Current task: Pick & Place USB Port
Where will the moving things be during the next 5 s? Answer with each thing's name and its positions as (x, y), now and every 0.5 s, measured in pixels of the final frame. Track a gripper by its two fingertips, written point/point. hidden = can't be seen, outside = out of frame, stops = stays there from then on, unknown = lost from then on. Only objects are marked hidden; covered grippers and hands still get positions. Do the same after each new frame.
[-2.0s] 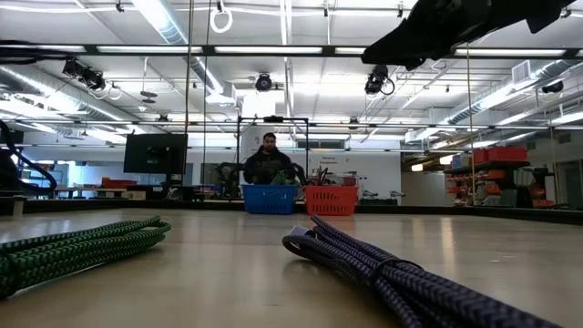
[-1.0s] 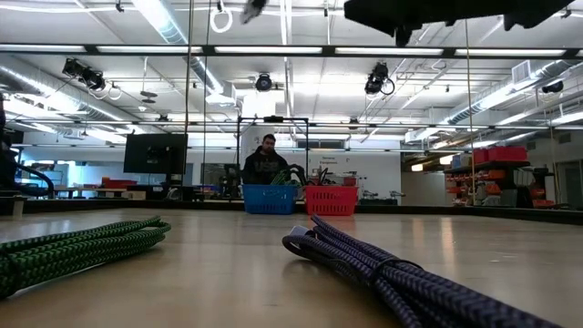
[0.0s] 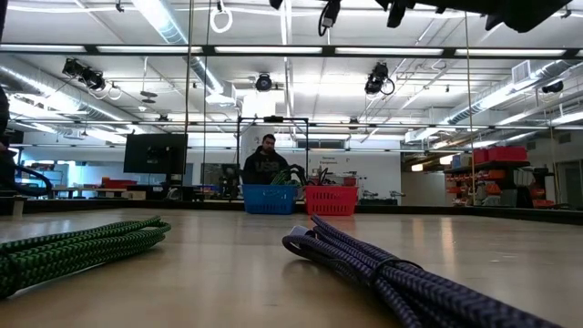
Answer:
black USB cable: (317, 5) (319, 5) (317, 7) (342, 47) (349, 103) (332, 151) (340, 170) (337, 176) (332, 184) stops
robot's left gripper: outside outside outside outside (317, 3)/outside (317, 30)/(321, 24) (320, 44)/(325, 39) (321, 45)/(326, 40) (321, 45)/(326, 40) (265, 74)/(269, 71) (179, 66)/(184, 62)
robot's right gripper: outside outside outside (342, 37)/(342, 37) (350, 96)/(350, 96) (332, 144)/(332, 144) (337, 160)/(337, 160) (336, 160)/(339, 162) (334, 154)/(340, 158) (307, 87)/(307, 96) (330, 25)/(323, 38)

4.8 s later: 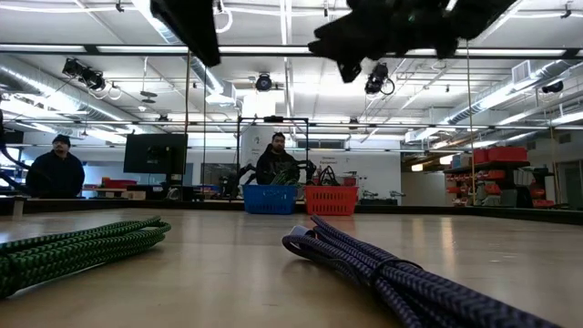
black USB cable: hidden hidden hidden hidden hidden (42, 63) (163, 32) (283, 2) (289, 5) (284, 7) (297, 5)
robot's left gripper: (214, 67)/(218, 66) (42, 122)/(52, 119) outside outside outside (33, 41)/(33, 41) outside outside (293, 8)/(293, 8) (284, 13)/(284, 13) (298, 7)/(298, 7)
robot's right gripper: (316, 37)/(310, 49) (336, 29)/(331, 39) (336, 45)/(333, 52) (337, 47)/(334, 54) (337, 47)/(334, 54) (337, 51)/(334, 57) outside outside outside/(305, 2) outside/(305, 7) outside

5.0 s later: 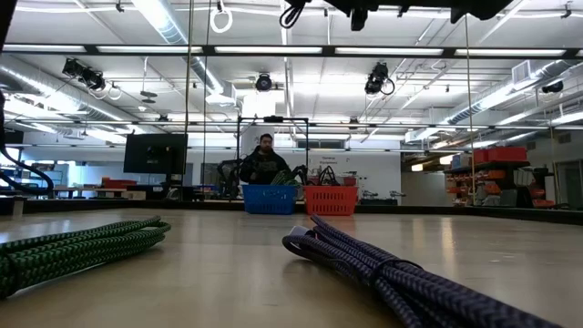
black USB cable: (297, 5) (306, 30) (314, 60) (321, 111) (326, 150) (326, 165) (325, 174) stops
robot's left gripper: (298, 7)/(298, 7) (294, 9)/(297, 10) (259, 26)/(268, 29) (236, 52)/(243, 57) (239, 51)/(247, 55) (239, 50)/(247, 55) (240, 50)/(248, 55) (239, 51)/(248, 55) (238, 59)/(246, 62) (205, 65)/(215, 63) (155, 124)/(170, 121)
robot's right gripper: outside (304, 7)/(304, 7) (315, 64)/(315, 64) (328, 107)/(328, 107) (323, 152)/(323, 152) (324, 167)/(324, 167) (323, 165)/(329, 168) (322, 138)/(328, 145) (336, 105)/(339, 114) (363, 51)/(358, 67) outside

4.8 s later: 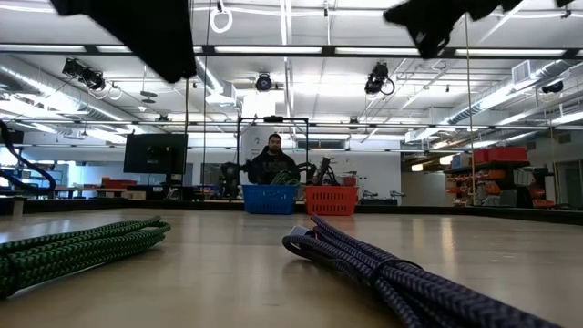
green braided cable: (66, 253) (66, 253) (66, 253) (118, 169) (171, 85) (221, 23) (262, 45) (273, 85) (277, 129) (275, 153) (271, 164)
robot's left gripper: (176, 80)/(189, 74) (85, 174)/(104, 174) (62, 209)/(86, 203) (45, 286)/(60, 292) (137, 156)/(139, 157) (241, 13)/(243, 13) (271, 44)/(272, 44) (295, 73)/(296, 73) (290, 129)/(291, 129) (277, 153)/(278, 153) (266, 157)/(267, 156)
robot's right gripper: (397, 1)/(384, 24) outside outside outside outside outside outside outside outside outside outside

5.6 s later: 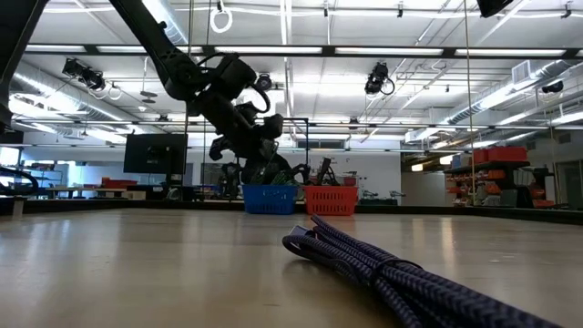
green braided cable: (270, 170) (269, 172) (270, 175) (274, 178) stops
robot's left gripper: (267, 160)/(268, 160) (269, 166)/(269, 166) (270, 173)/(271, 172) (268, 172)/(276, 169) (294, 153)/(303, 144) (351, 122)/(353, 104) (337, 116)/(345, 87) outside outside (325, 38)/(316, 27) (370, 96)/(354, 95)
robot's right gripper: outside outside outside outside outside/(435, 1) (435, 13)/(429, 24) (437, 11)/(430, 23) outside/(442, 15) outside/(449, 9) outside/(450, 7) outside/(448, 4)

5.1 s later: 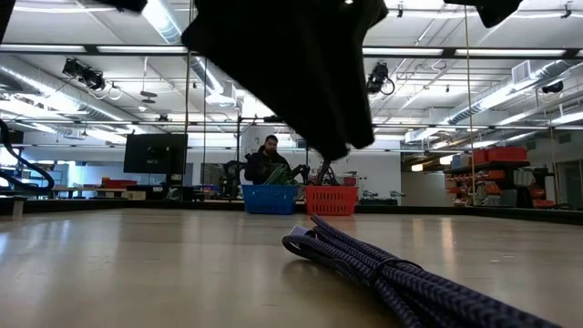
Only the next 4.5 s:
purple braided cable: (412, 281) (412, 281) (412, 281) (414, 286) (427, 286) (379, 215) (323, 136) (303, 100) (293, 85) (282, 95)
robot's left gripper: (360, 135)/(332, 144) (349, 160)/(285, 180) (367, 211)/(287, 235) (395, 267)/(314, 294) (368, 292)/(337, 302) (344, 248)/(343, 249) (282, 134)/(282, 134) (286, 101)/(286, 101) (278, 84)/(278, 84) (274, 95)/(274, 95)
robot's right gripper: outside/(445, 1) outside outside outside outside outside outside/(445, 3) outside/(447, 10) (467, 4)/(450, 20) (470, 11)/(453, 27)

